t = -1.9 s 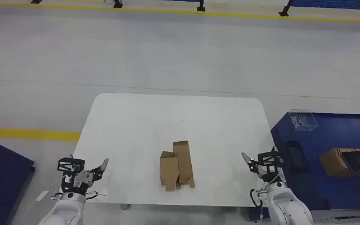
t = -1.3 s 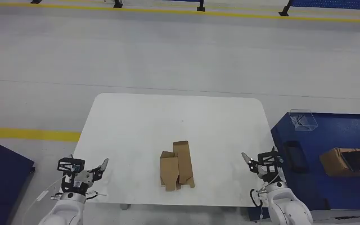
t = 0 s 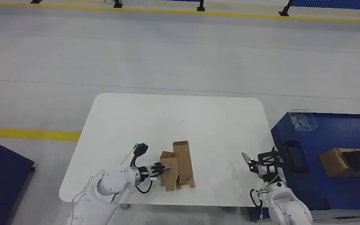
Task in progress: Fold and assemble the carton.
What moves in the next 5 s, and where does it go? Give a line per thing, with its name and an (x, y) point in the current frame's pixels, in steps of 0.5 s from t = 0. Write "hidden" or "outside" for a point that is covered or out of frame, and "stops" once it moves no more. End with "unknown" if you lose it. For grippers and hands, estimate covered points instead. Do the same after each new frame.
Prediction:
brown cardboard carton: (177, 168) (188, 164) (196, 160) (196, 160) (196, 159) (197, 161) (200, 161) (200, 162) (204, 149) (207, 137) (212, 137)
robot's left gripper: (166, 167) (173, 160) (180, 159) (180, 159) (180, 158) (181, 162) (183, 162) (171, 157) (151, 155) stops
robot's right gripper: (258, 153) (258, 153) (258, 153) (258, 153) (258, 151) (239, 158) (215, 160) (215, 161) (225, 149) (228, 143) (234, 140)

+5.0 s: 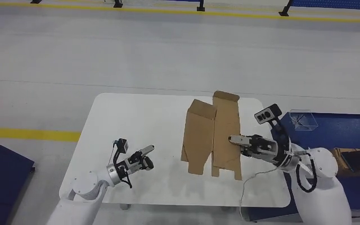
brown cardboard carton: (212, 137) (235, 109) (247, 101) (240, 112) (232, 124) (277, 101) (251, 130) (229, 139) (236, 113) (221, 128) (253, 114)
robot's right gripper: (234, 140) (240, 129) (251, 119) (249, 132) (245, 138) (283, 117) (270, 140) (238, 150) (258, 122) (236, 142) (261, 130)

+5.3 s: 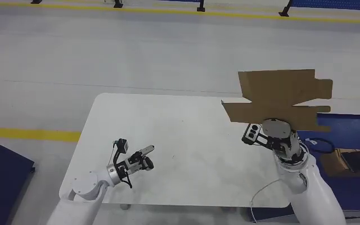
brown cardboard carton: (281, 99) (251, 120) (220, 140) (194, 159) (189, 165) (189, 164) (189, 164) (189, 164) (191, 161) (196, 153) (196, 156)
robot's left gripper: (151, 155) (151, 155) (149, 151) (163, 164) (172, 169) (171, 169) (168, 170) (169, 167) (170, 168) (161, 153) (182, 171)
robot's right gripper: (276, 121) (281, 107) (229, 147) (210, 161) (205, 165) (205, 164) (218, 145) (211, 141) (210, 137) (215, 131) (211, 136)

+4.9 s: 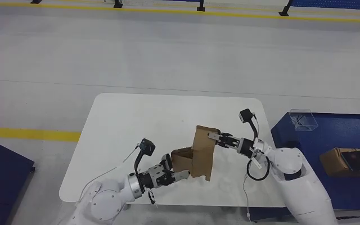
brown cardboard carton: (196, 155) (198, 160) (200, 155) (204, 148) (209, 138) (207, 138) (203, 146) (199, 150) (198, 151) (207, 156) (213, 161)
robot's left gripper: (179, 166) (190, 184) (199, 188) (192, 182) (176, 163) (170, 156) (178, 153) (182, 150) (181, 150) (190, 152) (194, 158)
robot's right gripper: (212, 136) (207, 140) (202, 146) (216, 129) (222, 119) (213, 122) (207, 129) (202, 134) (219, 122) (247, 129) (240, 147)

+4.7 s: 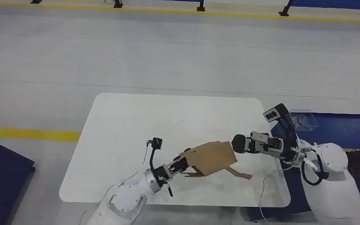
brown cardboard carton: (213, 159) (213, 161) (215, 161) (215, 157) (214, 154) (214, 156) (212, 158) (211, 159) (214, 152) (216, 146) (216, 148)
robot's left gripper: (193, 156) (197, 161) (201, 163) (193, 154) (177, 145) (186, 164) (193, 162) (193, 163) (193, 165) (172, 166) (197, 165)
robot's right gripper: (244, 140) (235, 153) (219, 158) (221, 145) (221, 146) (220, 153) (224, 149) (219, 156) (217, 155) (227, 137) (220, 145)

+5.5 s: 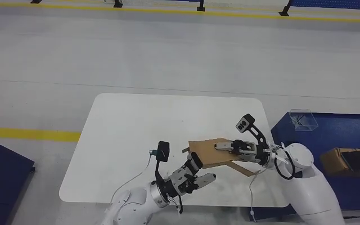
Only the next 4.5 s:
brown cardboard carton: (214, 154) (217, 154) (230, 148) (228, 156) (232, 155) (232, 157) stops
robot's left gripper: (206, 167) (201, 163) (182, 155) (189, 152) (188, 149) (195, 156) (199, 158) (187, 151) (192, 153) (194, 153)
robot's right gripper: (219, 147) (222, 144) (234, 135) (235, 143) (237, 144) (238, 143) (233, 148) (228, 147) (228, 150) (227, 147)

